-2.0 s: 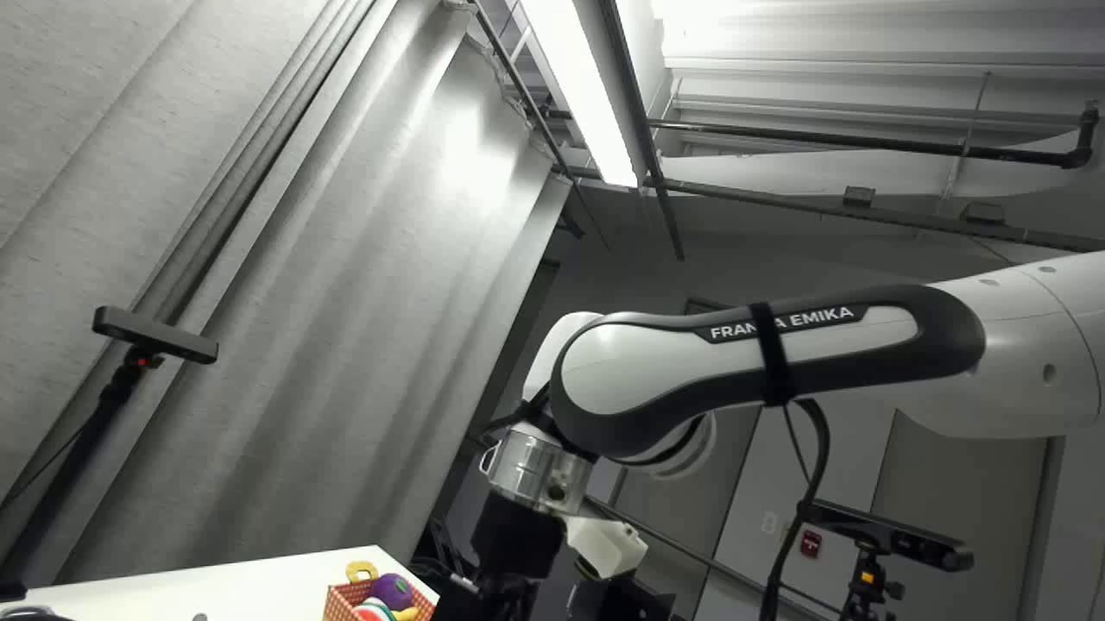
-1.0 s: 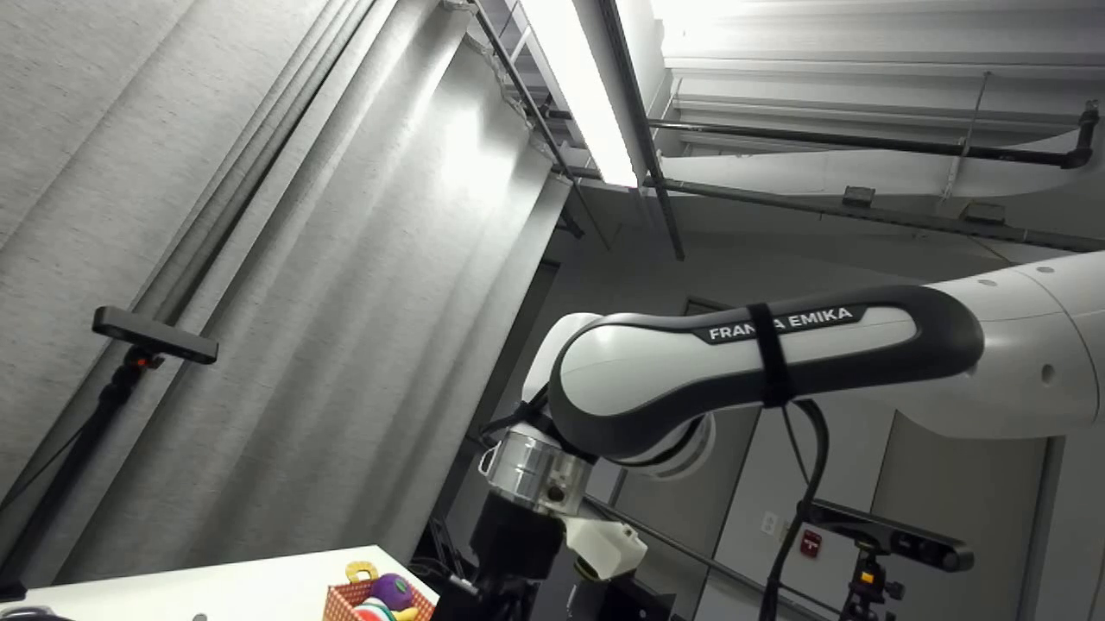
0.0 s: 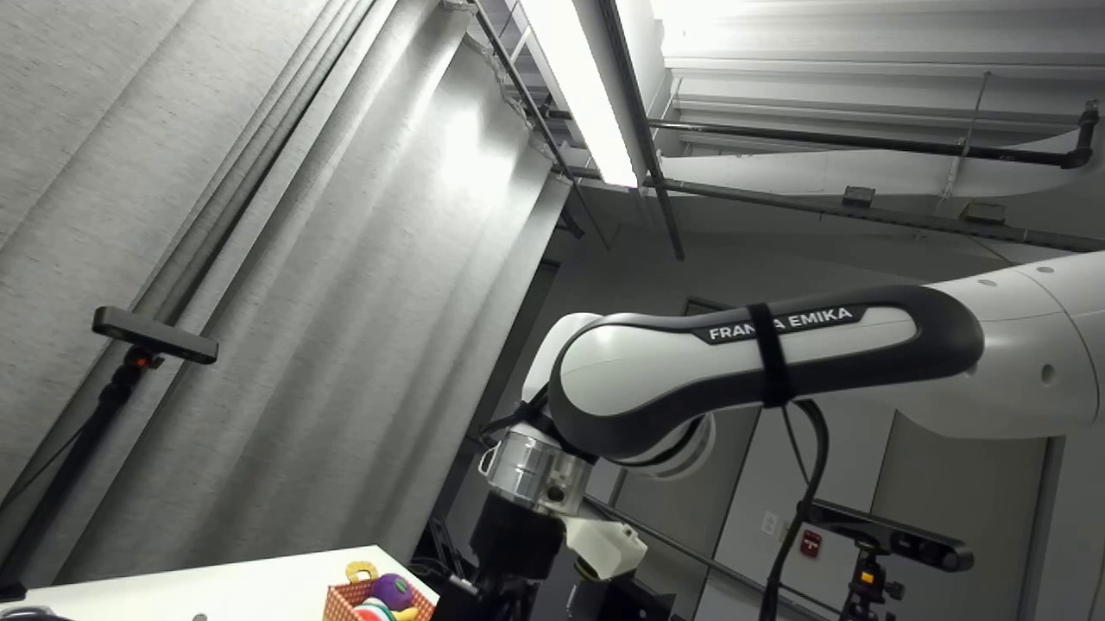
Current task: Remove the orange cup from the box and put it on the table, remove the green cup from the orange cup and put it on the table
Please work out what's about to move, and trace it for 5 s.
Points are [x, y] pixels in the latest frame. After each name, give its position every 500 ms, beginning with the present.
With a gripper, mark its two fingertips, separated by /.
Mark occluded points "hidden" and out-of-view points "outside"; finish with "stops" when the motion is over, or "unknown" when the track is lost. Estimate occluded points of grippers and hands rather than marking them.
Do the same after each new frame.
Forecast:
gripper: outside outside outside outside outside outside [533, 600]/[488, 609] [532, 601]/[487, 608] [520, 609]/[473, 616] [503, 619]/outside outside

